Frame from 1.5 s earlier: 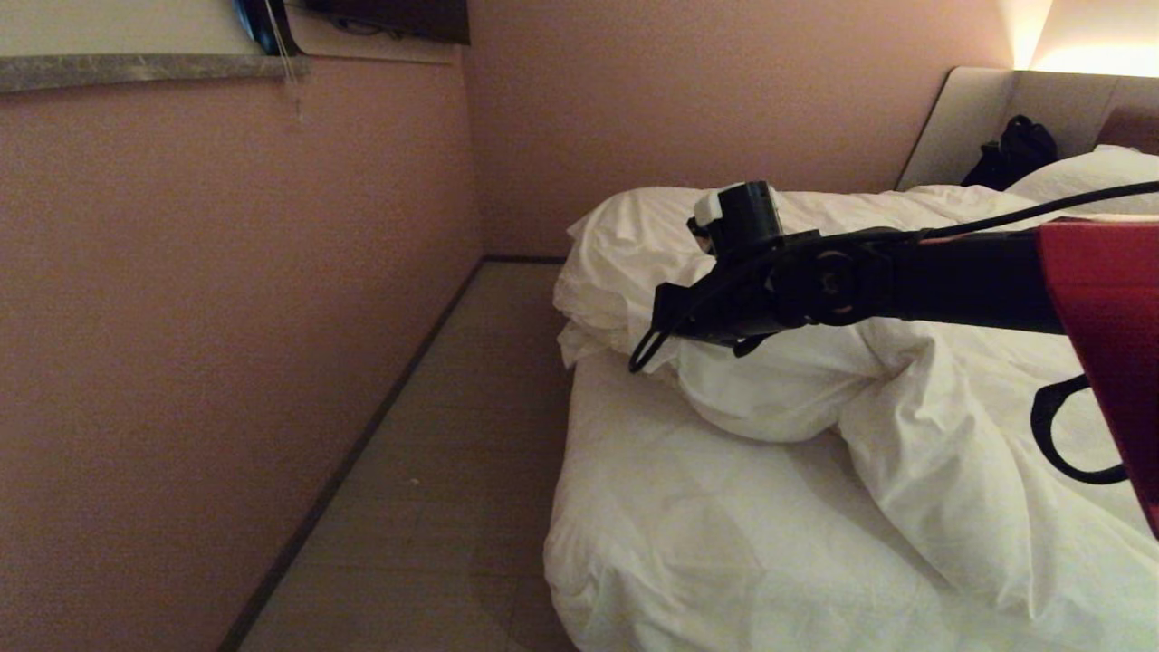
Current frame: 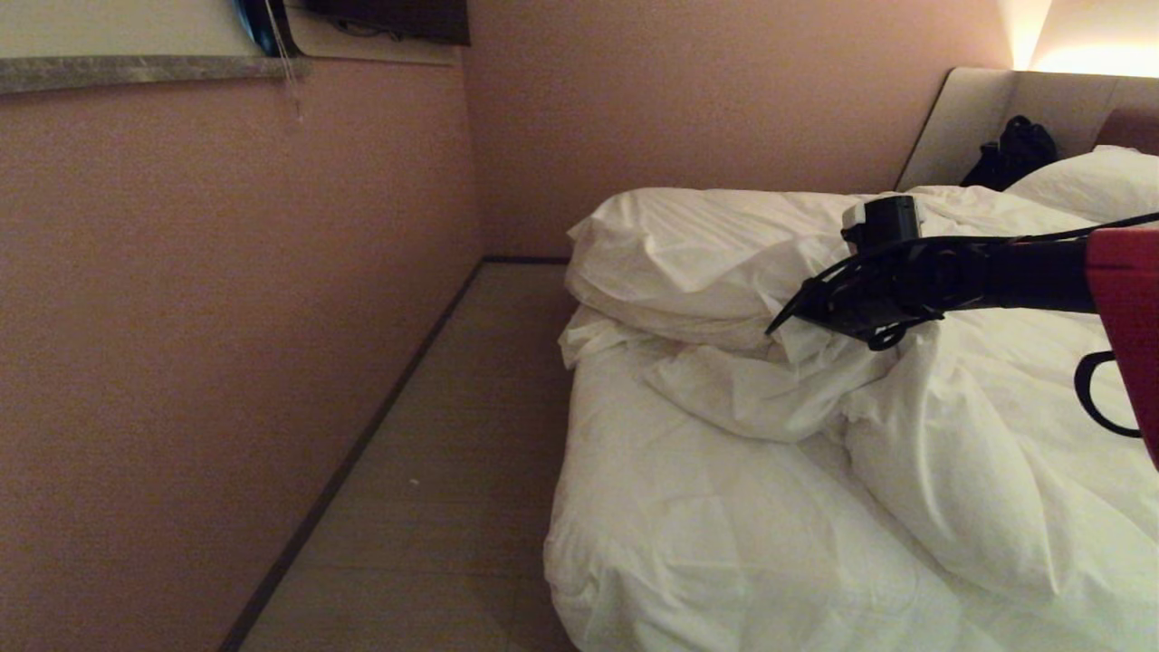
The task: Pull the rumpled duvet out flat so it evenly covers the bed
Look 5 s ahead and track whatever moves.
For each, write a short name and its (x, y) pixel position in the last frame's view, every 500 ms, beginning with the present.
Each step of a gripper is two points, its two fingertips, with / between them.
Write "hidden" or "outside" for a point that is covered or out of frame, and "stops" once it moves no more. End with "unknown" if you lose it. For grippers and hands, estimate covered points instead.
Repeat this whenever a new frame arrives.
robot's right gripper: (807, 314)/(820, 319) (754, 305)/(801, 321) (676, 311)/(741, 331) (676, 367)/(691, 370) (673, 383)/(673, 383) (683, 374)/(683, 374) (690, 376)/(690, 376) (679, 380)/(713, 382) (695, 380)/(746, 380) (695, 398)/(750, 397) (703, 400)/(735, 400)

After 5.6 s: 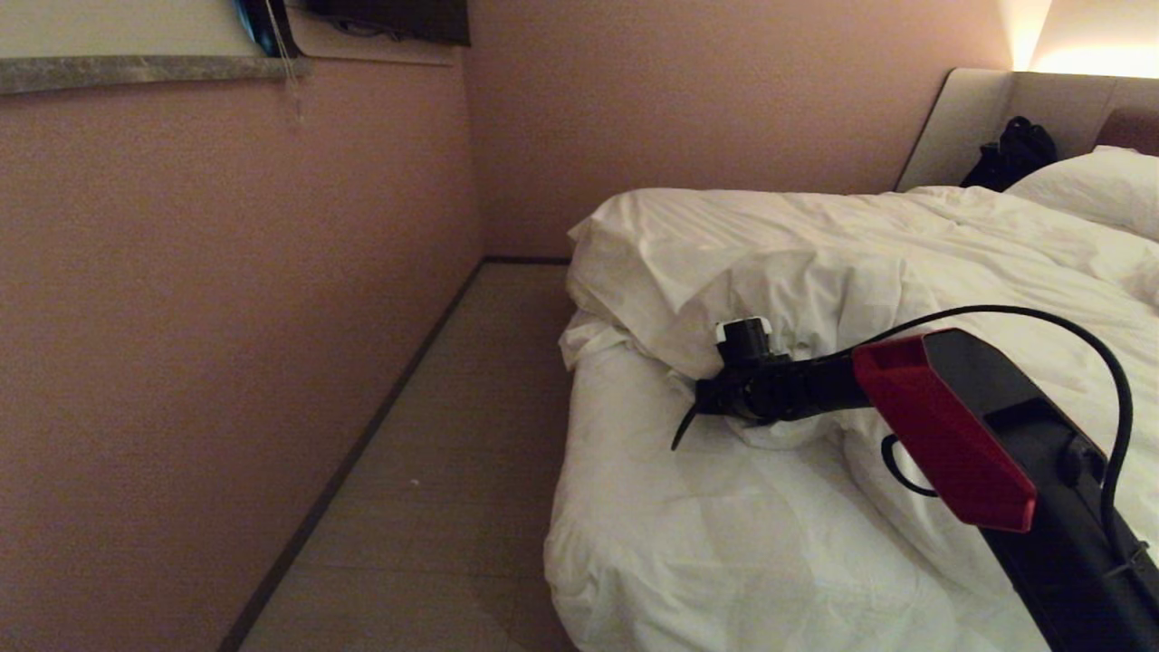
white duvet: (925, 353) (922, 352) (903, 361) (886, 371) (868, 386) (854, 401) (845, 412) (839, 420) (843, 419) stops
robot's right gripper: (720, 394)/(720, 395) (679, 358)/(679, 358) (608, 356)/(608, 356) (542, 356)/(542, 356) (445, 410)/(445, 410) (378, 510)/(379, 509) (378, 626)/(378, 626) outside outside outside/(455, 579) outside/(547, 644)

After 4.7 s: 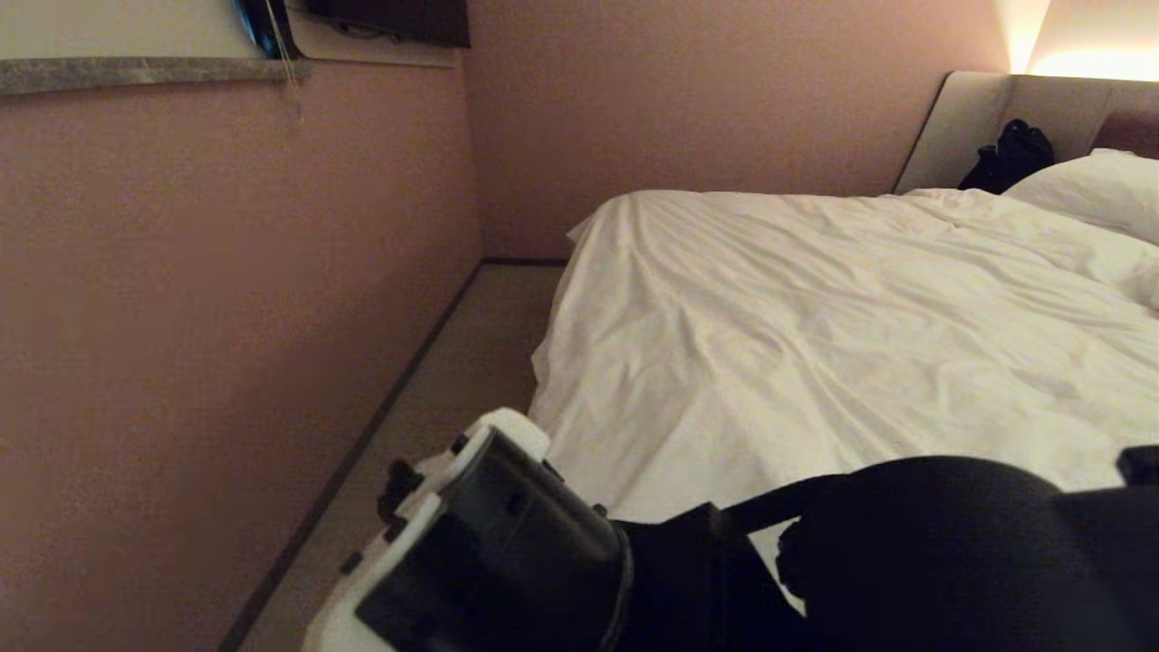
robot's right gripper: outside/(510, 611) (441, 648)/(585, 592) (644, 401)/(733, 417) (781, 441)/(782, 441) (801, 430)/(802, 430) (786, 393)/(786, 393) (787, 404)/(817, 402) (762, 414)/(819, 409) (741, 452)/(804, 442) (733, 484)/(796, 471) (735, 496)/(790, 483)

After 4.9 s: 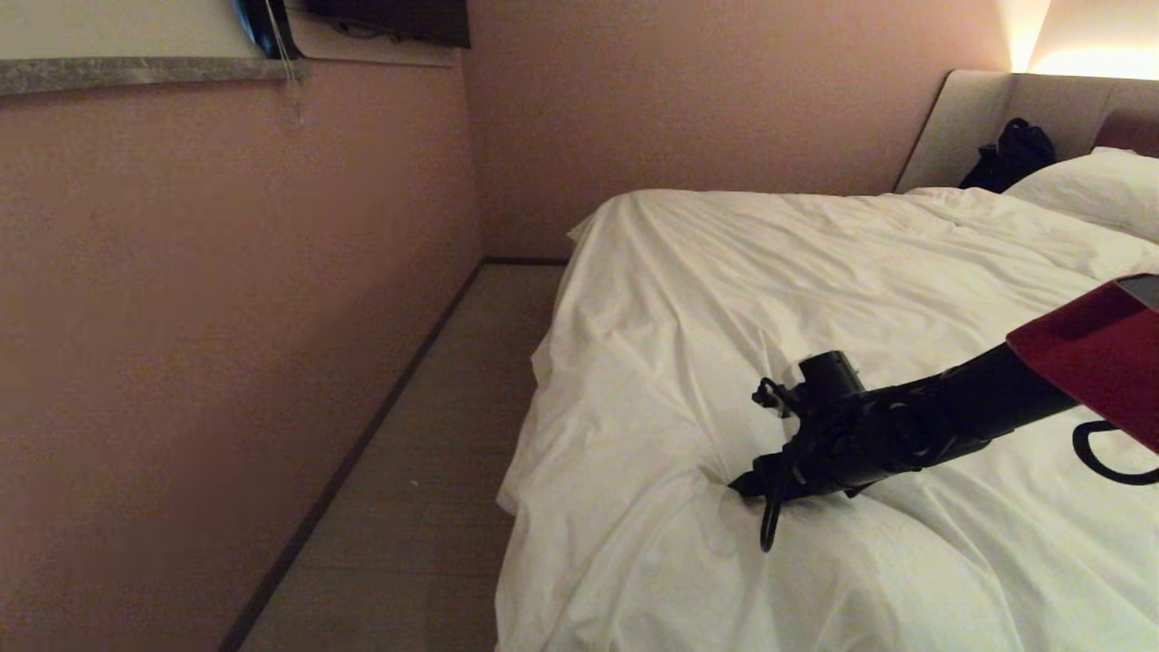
robot's right gripper: (732, 496)/(793, 482) (754, 491)/(772, 487) (759, 467)/(760, 467) (756, 457)/(756, 456) (756, 468)/(757, 468) (774, 387)/(775, 387) (774, 418)/(775, 418) (722, 516)/(722, 516) (722, 516)/(722, 516) (722, 477)/(763, 465) (774, 516)/(835, 484)

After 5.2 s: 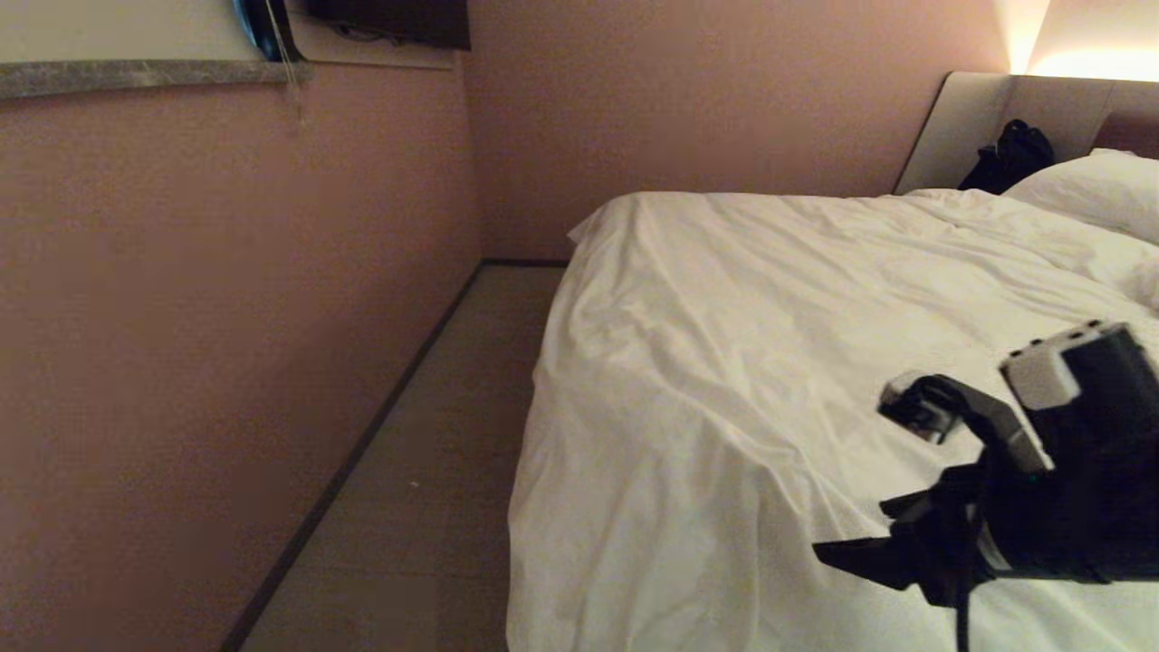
robot's right gripper: (813, 551)/(876, 504) (1076, 588)/(1092, 573) outside outside outside outside outside outside outside outside outside

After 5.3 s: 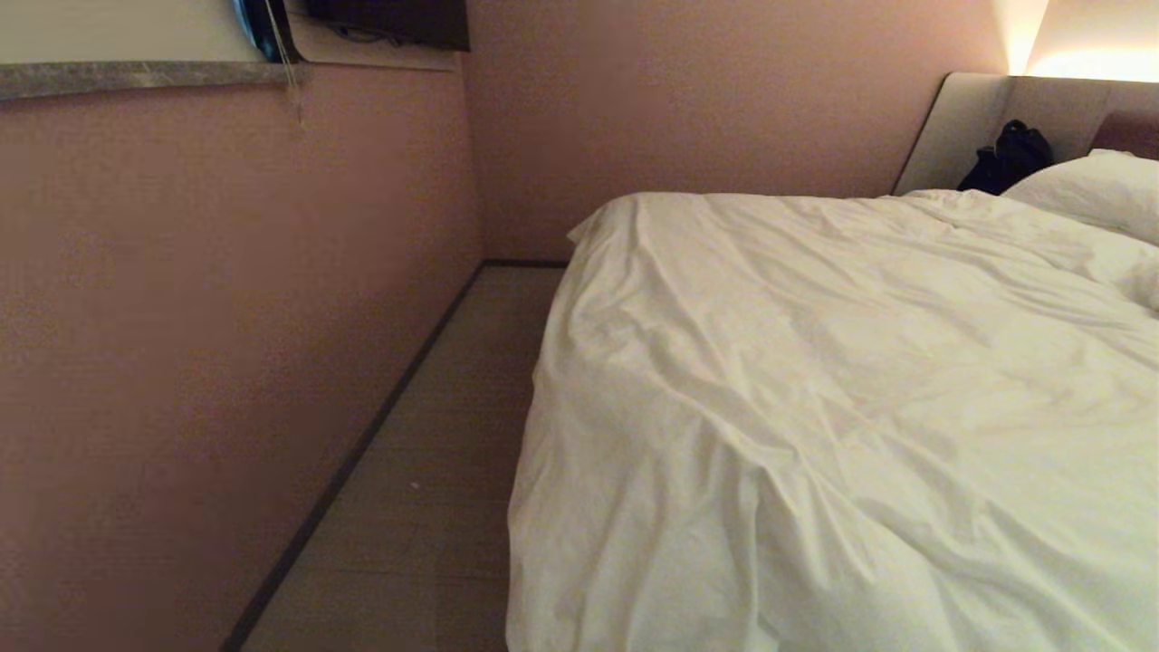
white duvet: (851, 426) (851, 426) (851, 426) (850, 421) (846, 400) (840, 378) stops

